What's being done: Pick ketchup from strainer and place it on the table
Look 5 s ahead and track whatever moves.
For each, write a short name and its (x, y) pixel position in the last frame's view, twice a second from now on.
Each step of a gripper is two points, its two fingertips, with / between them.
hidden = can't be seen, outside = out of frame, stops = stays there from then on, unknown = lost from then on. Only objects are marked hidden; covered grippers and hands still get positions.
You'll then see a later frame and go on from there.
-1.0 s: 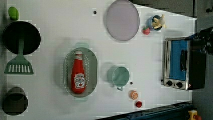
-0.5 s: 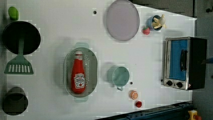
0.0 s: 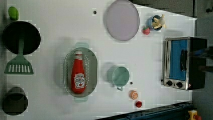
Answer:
red plush ketchup bottle: (78, 74) (78, 74) (78, 74) (78, 74) (78, 74) (79, 72) (80, 70) (86, 71) (101, 68) (122, 54) (153, 38)
robot gripper: (188, 54)/(190, 67) (134, 75)/(134, 81) (95, 86)/(98, 93) (82, 85)/(84, 93) (76, 89)/(77, 92) (75, 86)/(76, 89) (74, 83)/(75, 86) (79, 83)/(79, 86) (91, 81)/(92, 84) (113, 67)/(114, 70) (143, 48)/(145, 52)

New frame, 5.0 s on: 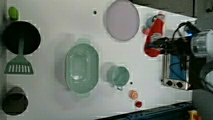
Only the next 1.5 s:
red plush ketchup bottle: (155, 36) (167, 38) (158, 47) (149, 56)
robot gripper: (145, 46)/(147, 51) (159, 45)/(161, 49) (152, 53)/(154, 57) (144, 60)/(146, 64)

